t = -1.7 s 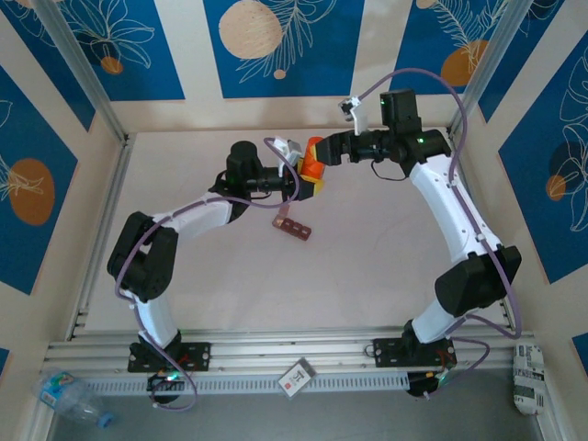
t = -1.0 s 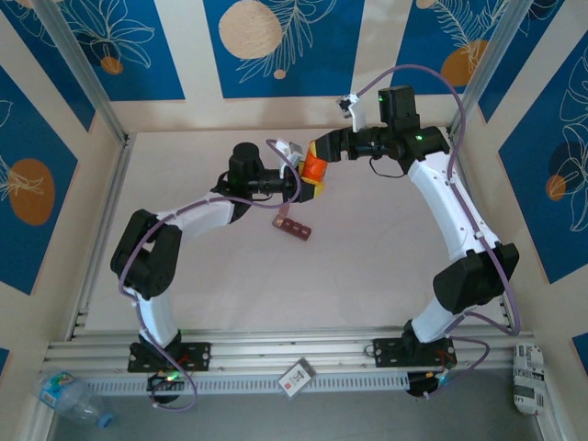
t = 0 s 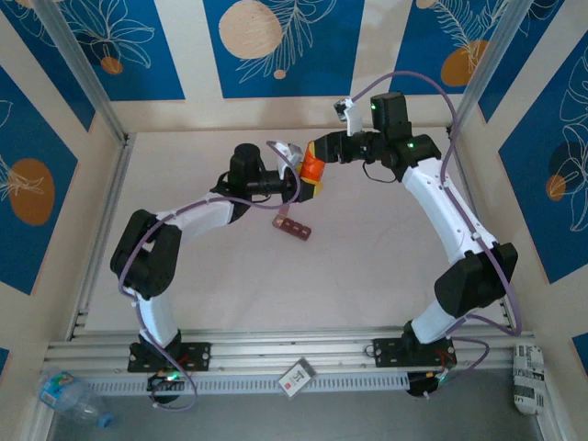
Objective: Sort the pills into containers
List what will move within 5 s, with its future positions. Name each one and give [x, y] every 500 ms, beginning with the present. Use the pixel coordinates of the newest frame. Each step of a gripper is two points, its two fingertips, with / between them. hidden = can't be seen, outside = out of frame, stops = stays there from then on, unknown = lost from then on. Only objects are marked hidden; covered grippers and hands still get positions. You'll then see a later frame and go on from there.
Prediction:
robot's right gripper: [311, 149]/[322, 146] [313, 151]/[326, 152] [316, 146]/[332, 149] [327, 128]/[349, 131] [318, 147]/[336, 141] [312, 154]/[326, 148] [311, 155]/[326, 149] [311, 153]/[326, 147] [315, 150]/[325, 147] [314, 150]/[325, 148] [312, 153]/[324, 152]

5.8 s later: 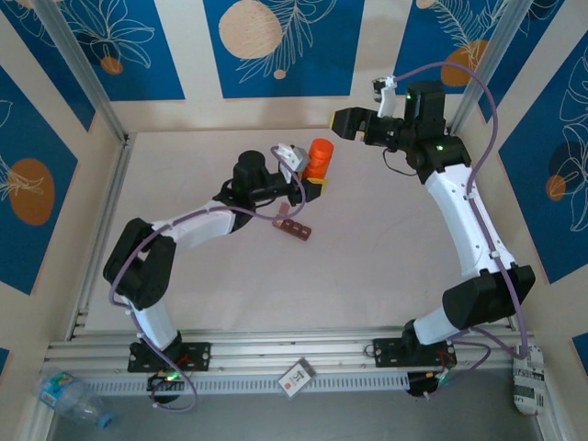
robot's right gripper: [330, 120]/[350, 123] [323, 136]/[341, 128] [313, 146]/[330, 139] [312, 148]/[323, 142] [311, 148]/[322, 144] [314, 151]/[326, 152] [321, 133]/[341, 138] [326, 136]/[346, 134] [313, 146]/[331, 137] [314, 148]/[327, 141] [313, 148]/[323, 144]

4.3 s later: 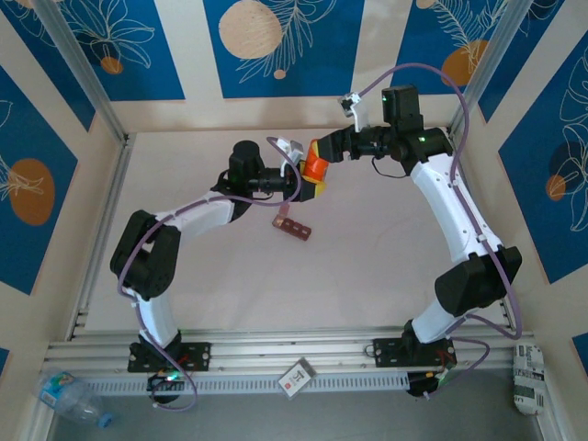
robot's left gripper: [322, 174]/[325, 185] [322, 175]/[325, 185] [316, 178]/[323, 188] [315, 173]/[324, 184] [317, 165]/[322, 177] [317, 177]/[321, 188] [318, 179]/[321, 190] [317, 179]/[321, 190] [311, 181]/[318, 191] [308, 177]/[317, 188] [315, 171]/[321, 183]
robot's right gripper: [313, 147]/[329, 140] [314, 148]/[324, 143] [312, 153]/[324, 152] [313, 147]/[329, 148] [326, 118]/[346, 116] [318, 147]/[335, 141] [315, 155]/[330, 149] [318, 158]/[327, 155] [312, 159]/[323, 159] [313, 155]/[324, 157] [326, 139]/[345, 140]

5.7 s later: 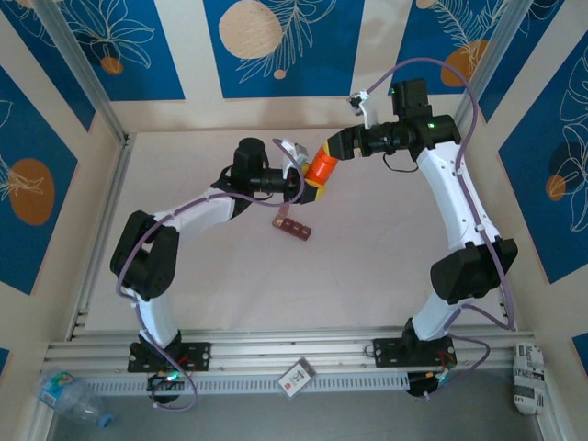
robot's left gripper: [322, 177]/[325, 188] [322, 177]/[325, 188] [319, 178]/[323, 189] [310, 186]/[319, 198] [311, 179]/[321, 191] [314, 171]/[322, 184] [320, 169]/[324, 181] [321, 174]/[324, 185] [319, 176]/[324, 187] [312, 178]/[322, 189] [317, 169]/[326, 181]
robot's right gripper: [324, 148]/[340, 142] [322, 155]/[335, 150] [321, 156]/[331, 155] [316, 166]/[328, 169] [319, 158]/[331, 163] [334, 127]/[354, 135] [327, 144]/[344, 142] [321, 152]/[332, 149] [321, 155]/[330, 155] [316, 157]/[327, 159] [317, 147]/[337, 153]

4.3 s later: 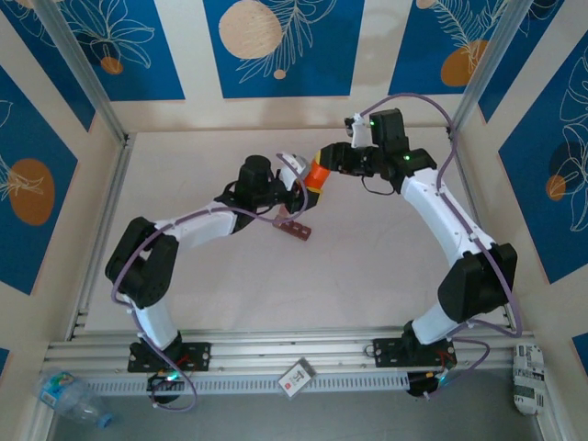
orange pill bottle: [318, 172] [319, 167] [320, 163] [320, 163] [321, 165] [317, 168] [314, 163] [316, 157] [319, 160] [325, 165] [335, 172]
robot's left gripper: [315, 181]/[323, 192] [313, 177]/[323, 188] [318, 169]/[326, 181] [320, 172]/[324, 184] [321, 175]/[325, 186] [321, 178]/[324, 188] [312, 169]/[319, 179] [316, 169]/[323, 180] [322, 167]/[327, 179] [322, 169]/[327, 181] [322, 173]/[327, 183]
robot's right gripper: [318, 160]/[328, 162] [317, 155]/[330, 158] [328, 142]/[350, 146] [328, 142]/[346, 137] [322, 153]/[336, 147] [324, 154]/[332, 152] [315, 174]/[324, 176] [334, 145]/[353, 149] [318, 142]/[337, 141] [317, 149]/[327, 148] [316, 150]/[328, 150]

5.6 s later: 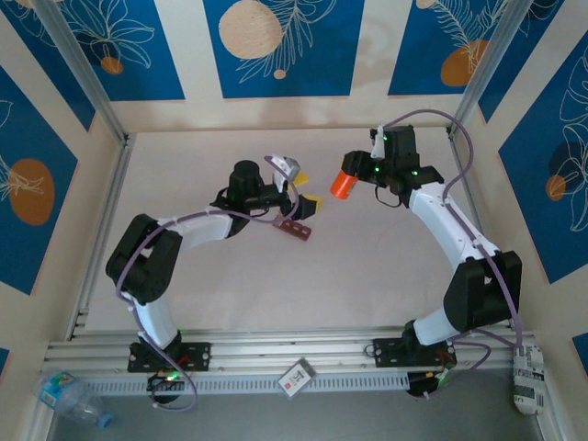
orange pill bottle: [346, 180] [359, 196] [362, 210] [359, 217] stops
robot's left gripper: [308, 179]/[321, 199] [288, 169]/[308, 186] [273, 167]/[297, 183] [266, 166]/[292, 180] [254, 159]/[284, 169] [243, 154]/[271, 158] [265, 168]/[266, 168] [275, 173]/[275, 173] [287, 179]/[288, 179] [291, 190]/[292, 190] [289, 199]/[289, 199]
robot's right gripper: [345, 162]/[359, 166] [364, 185]/[379, 188] [358, 198]/[373, 200] [351, 200]/[376, 204] [334, 159]/[359, 162] [293, 200]/[316, 199] [293, 220]/[316, 218] [296, 227]/[318, 224] stops

